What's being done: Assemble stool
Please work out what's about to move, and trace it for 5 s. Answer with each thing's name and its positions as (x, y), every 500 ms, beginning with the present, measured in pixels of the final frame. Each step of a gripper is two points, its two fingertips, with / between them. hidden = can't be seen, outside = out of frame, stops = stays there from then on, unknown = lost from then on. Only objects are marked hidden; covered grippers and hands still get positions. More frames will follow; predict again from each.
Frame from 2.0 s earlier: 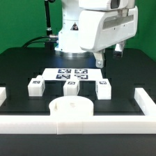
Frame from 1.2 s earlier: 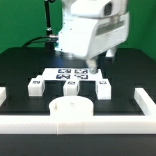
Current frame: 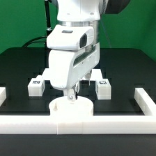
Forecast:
round white stool seat: (71, 110) (71, 110) (71, 110) (68, 110) (78, 110) (95, 109) (120, 109) (121, 109) stops
gripper: (73, 98)/(83, 88) (73, 109)/(83, 97) (72, 110)/(83, 98) (77, 106)/(79, 103) (77, 104)/(78, 104) (104, 103)/(104, 103) (126, 103)/(126, 102) (126, 103)/(128, 99) (124, 93)/(131, 84) (94, 88)/(106, 80) (93, 88)/(110, 81)

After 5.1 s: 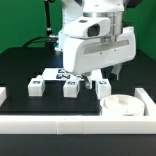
white stool leg: (103, 88) (103, 88) (103, 88) (103, 88) (103, 88) (103, 88) (104, 86) (107, 76) (110, 67) (112, 69) (113, 70)
gripper: (92, 88)/(111, 81) (92, 88)/(118, 86) (92, 88)/(118, 87) (93, 87)/(118, 85) (92, 87)/(116, 85) (92, 92)/(116, 91) (98, 92)/(111, 91) (101, 78)/(114, 77) (102, 69)/(115, 68) (105, 72)/(120, 70) (104, 68)/(120, 67)

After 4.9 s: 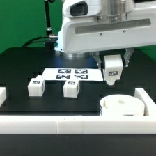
round white stool seat: (122, 109) (122, 109) (122, 109) (122, 109) (121, 108) (120, 107) (120, 107) (120, 106) (119, 105) stops
white stool leg: (113, 69) (114, 75) (117, 82) (121, 89) (119, 88) (119, 87) (118, 87) (118, 87) (117, 93) stops
gripper: (105, 68)/(121, 66) (106, 69)/(122, 68) (109, 75)/(125, 74) (113, 83)/(129, 81) (112, 83)/(128, 81) (111, 81)/(127, 80) (111, 78)/(128, 76) (110, 81)/(126, 79) (109, 88)/(125, 86) (107, 89)/(128, 87) (101, 82)/(132, 80)

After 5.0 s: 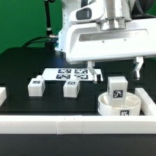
round white stool seat: (119, 105) (119, 105) (119, 105) (119, 105) (119, 105) (121, 104) (122, 104) (125, 108) stops
white stool leg: (117, 94) (117, 94) (117, 94) (117, 94) (117, 94) (119, 94) (127, 93) (136, 93) stops
gripper: (101, 82)/(132, 80) (102, 81)/(132, 78) (101, 83)/(131, 79) (102, 86)/(132, 82) (108, 86)/(124, 84) (111, 85)/(127, 85) (121, 83)/(134, 86) (135, 82)/(142, 88) (137, 80)/(143, 90) (138, 68)/(148, 77) (132, 70)/(153, 76)

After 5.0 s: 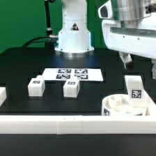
white stool leg: (136, 93) (136, 93) (136, 93) (136, 93) (136, 93) (136, 93) (135, 94) (135, 93) (138, 94) (140, 94) (141, 94)
gripper: (132, 70)/(153, 76) (132, 71)/outside (132, 74)/outside (135, 79)/(154, 71) (139, 83)/(143, 73) (140, 86)/(138, 76) (137, 86)/(137, 80) (133, 85)/(140, 81) (131, 85)/(146, 82) (132, 83)/(148, 83) (136, 82)/(148, 85)

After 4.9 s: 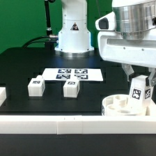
round white stool seat: (124, 108) (124, 108) (123, 104) (121, 103) stops
gripper: (135, 82)/(149, 85) (140, 81)/(148, 86) (146, 81)/(144, 87) (150, 81)/(143, 87) (144, 64)/(135, 74) (131, 58)/(122, 66) (109, 59)/(104, 66) (91, 61)/(89, 66) (85, 66)/(104, 68) (78, 69)/(106, 67) (56, 79)/(81, 80)

